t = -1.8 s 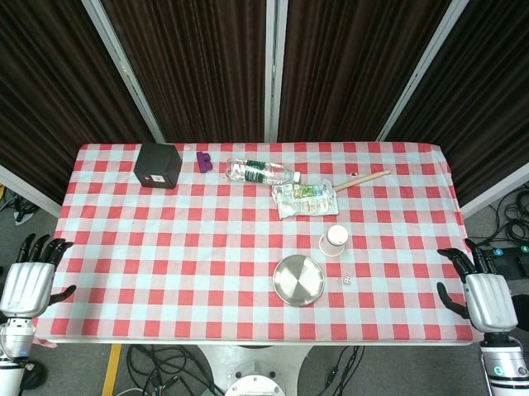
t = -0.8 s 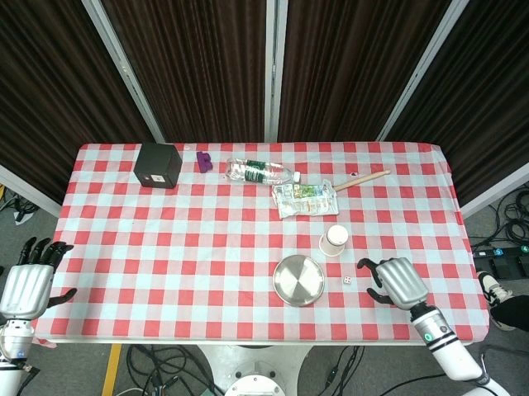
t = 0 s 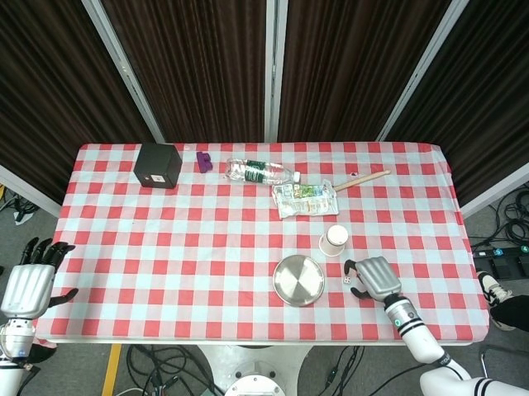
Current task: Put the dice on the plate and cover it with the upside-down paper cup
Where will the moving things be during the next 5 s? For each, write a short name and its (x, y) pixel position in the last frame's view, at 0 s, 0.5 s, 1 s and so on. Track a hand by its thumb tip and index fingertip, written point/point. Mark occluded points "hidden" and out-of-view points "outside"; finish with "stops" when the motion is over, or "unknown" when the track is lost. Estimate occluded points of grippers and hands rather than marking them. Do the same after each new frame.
small white dice: (347, 280) (347, 280) (335, 277) (313, 280) (298, 282) (295, 281) (295, 281) (295, 281) (295, 281) hidden hidden
white paper cup: (334, 240) (334, 240) (334, 240) (334, 240) (334, 240) (334, 240) (334, 240) (334, 240) (329, 239) (306, 268) (297, 279)
right robot hand: (351, 289)/(346, 274) (349, 287)/(345, 275) (336, 282)/(332, 272) (315, 284)/(310, 275) (309, 279)/(295, 252) (327, 265)/(315, 223) (346, 252)/(343, 210) (340, 248)/(336, 218) (335, 246)/(330, 223) (314, 277)/(303, 254) (305, 287)/(292, 265)

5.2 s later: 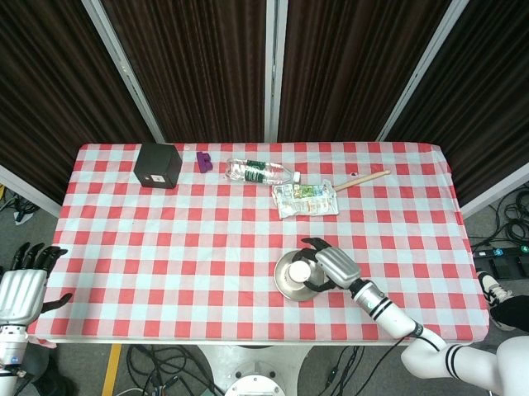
right robot hand: (304, 282)/(293, 261) (304, 284)/(292, 263) (308, 273)/(297, 252) (306, 282)/(294, 262) (305, 280)/(293, 259) (304, 285)/(292, 263) (308, 278)/(296, 257) (307, 278)/(295, 256) (305, 283)/(293, 262) (303, 287)/(291, 266) (342, 266)/(332, 224)

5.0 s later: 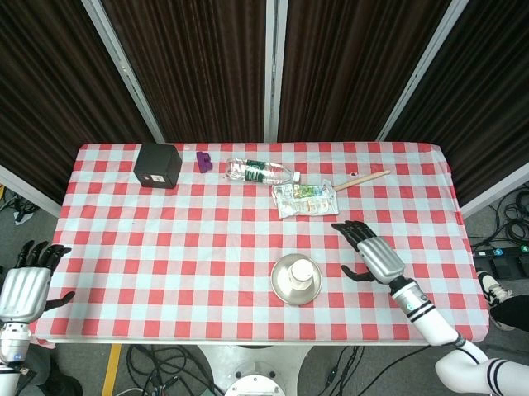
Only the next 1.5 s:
white paper cup: (301, 274) (301, 276) (310, 267) (322, 250)
right robot hand: (342, 266)/(332, 224) (324, 281)/(314, 247) (315, 276)/(308, 253) (329, 261)/(323, 237)

